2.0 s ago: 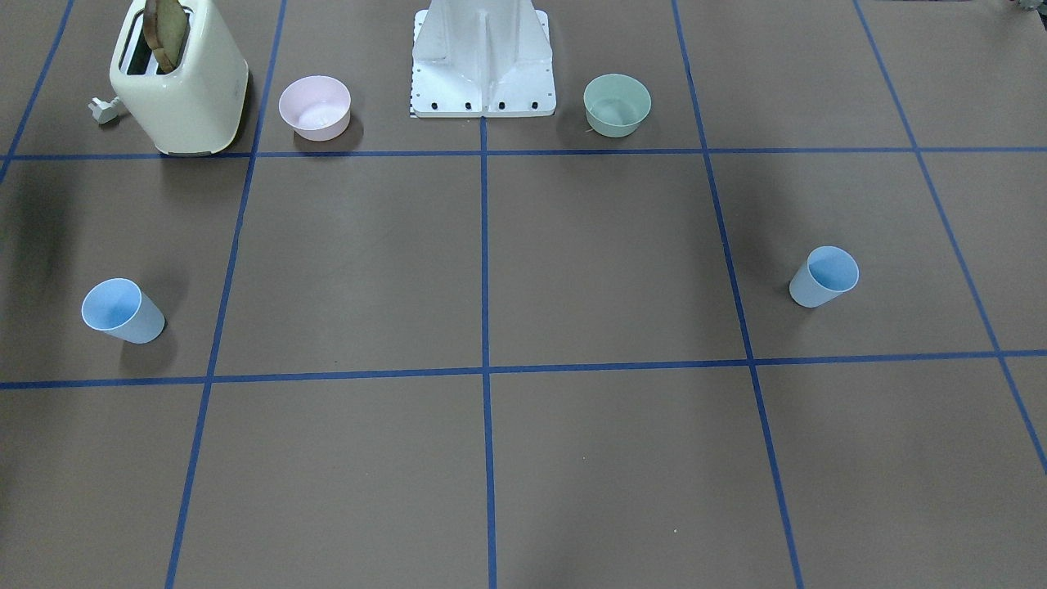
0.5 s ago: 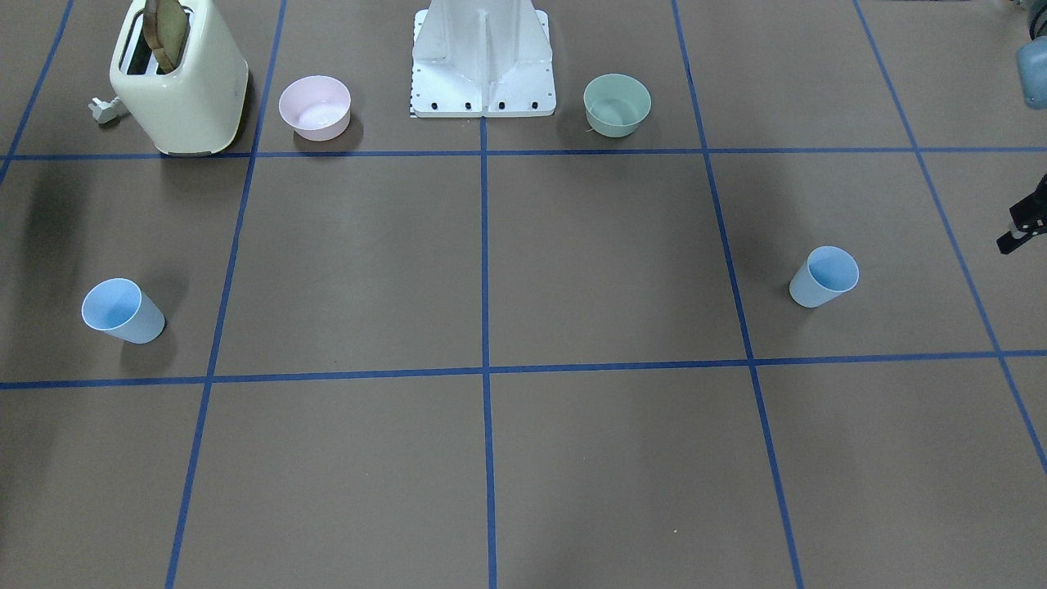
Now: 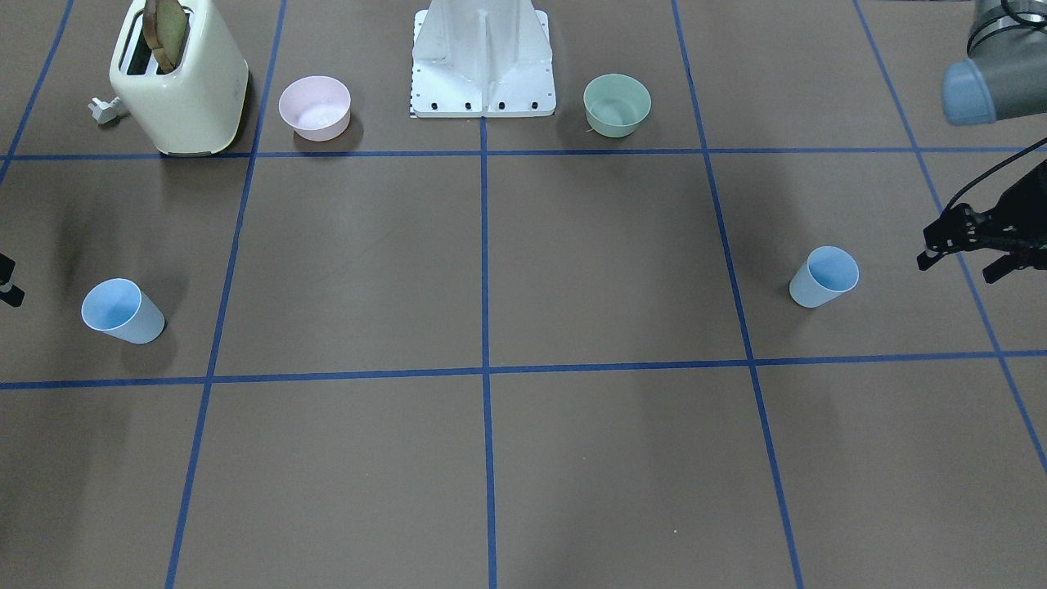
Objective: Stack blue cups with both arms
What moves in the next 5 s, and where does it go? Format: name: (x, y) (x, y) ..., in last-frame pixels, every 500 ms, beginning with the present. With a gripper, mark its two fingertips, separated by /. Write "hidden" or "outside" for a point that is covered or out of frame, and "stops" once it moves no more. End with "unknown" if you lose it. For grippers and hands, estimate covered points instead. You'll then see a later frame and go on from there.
light blue cup: (823, 276) (823, 276) (823, 276) (823, 276) (809, 272) (780, 264) (705, 250) (600, 234) (571, 232) (544, 231) (537, 233)
robot's left gripper: (979, 279)/(918, 266) (918, 291)/(861, 279) (893, 288)/(838, 276) (883, 285)/(829, 273) (851, 286)/(827, 280) (816, 275)/(814, 275) (739, 262)/(737, 262) (628, 240)/(626, 240) (577, 234)/(575, 233) (569, 234)/(567, 233) (564, 236)/(562, 235)
robot's right gripper: (16, 299)/outside (21, 289)/outside (21, 291)/outside (21, 292)/outside (20, 292)/outside (17, 297)/outside (47, 303)/outside (73, 309)/(2, 320) (93, 310)/(24, 320) (105, 309)/(37, 320) (109, 311)/(55, 319)

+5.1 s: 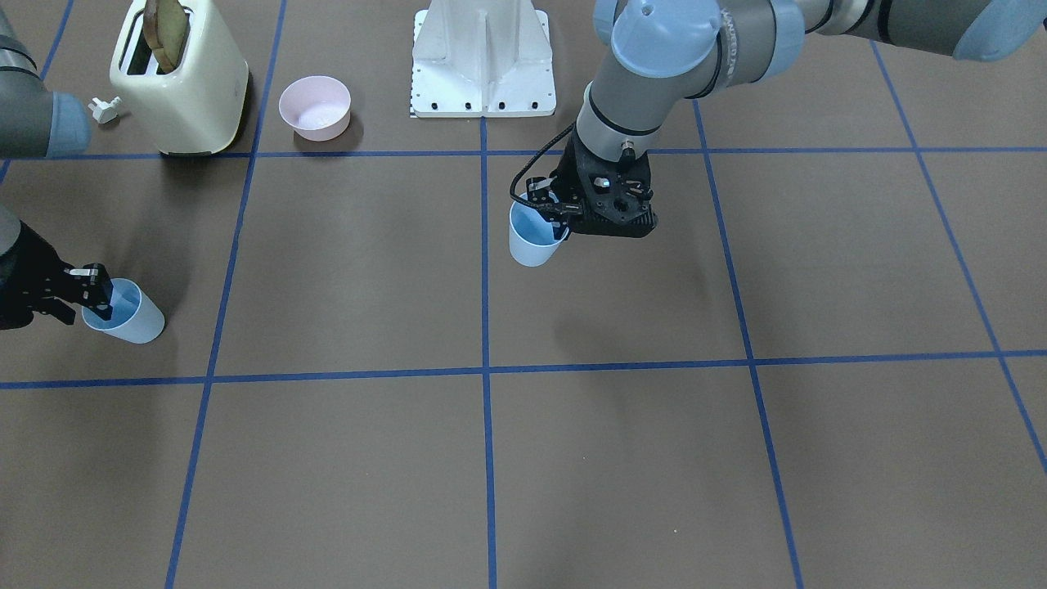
light blue cup: (535, 234) (519, 239) (504, 245) (487, 259) stops
light blue cup: (124, 311) (127, 320) (129, 329) (124, 342) (127, 346) (128, 347) (132, 345) (208, 322) (283, 298) (364, 272) (417, 255)
robot's left gripper: (563, 236)/(561, 236) (555, 242)/(553, 242) (531, 247)/(529, 247) (513, 262)/(511, 262) (512, 265)/(510, 265) (511, 265)/(509, 265) (518, 267)/(497, 266) (552, 259)/(494, 251) (669, 270)/(606, 256) (822, 291)/(755, 274) (974, 282)/(908, 261)
robot's right gripper: (107, 313)/(65, 319) (101, 320)/(99, 320) (92, 334)/(90, 334) (91, 348)/(88, 348) (92, 351)/(90, 351) (92, 352)/(89, 352) (91, 352)/(89, 352) (109, 342)/(106, 342) (229, 303)/(227, 303) (344, 268)/(342, 268) (395, 247)/(393, 247)

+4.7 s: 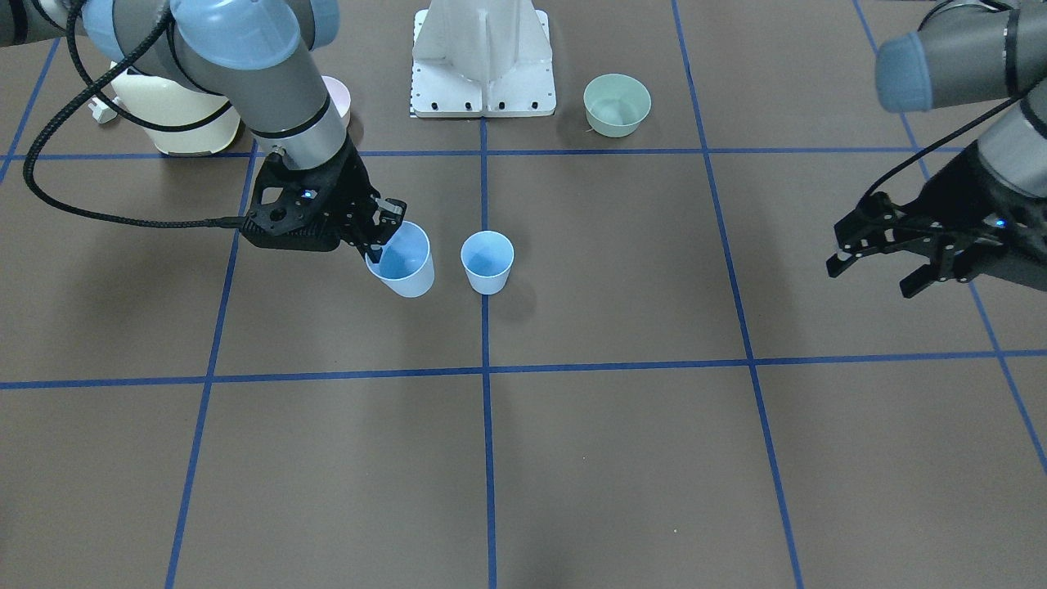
light blue cup: (401, 260) (430, 251) (459, 243) (474, 239) (480, 239) (485, 239) (489, 240) (487, 247) (486, 252) stops
robot's left gripper: (897, 292)/(829, 273) (1016, 273)/(951, 251) outside/(996, 247) outside/(998, 246) outside/(998, 245) outside/(998, 245) outside/(997, 245) outside/(997, 245) outside/(998, 245) outside/(1019, 237) outside/(1045, 229)
robot's right gripper: (373, 257)/(371, 257) (406, 243)/(403, 243) (431, 234)/(429, 234) (452, 236)/(450, 236) (458, 235)/(456, 235) (459, 234)/(457, 234) (461, 235)/(459, 235) (481, 236)/(443, 236) (446, 259)/(378, 263) (236, 319)/(154, 331) (42, 326)/outside

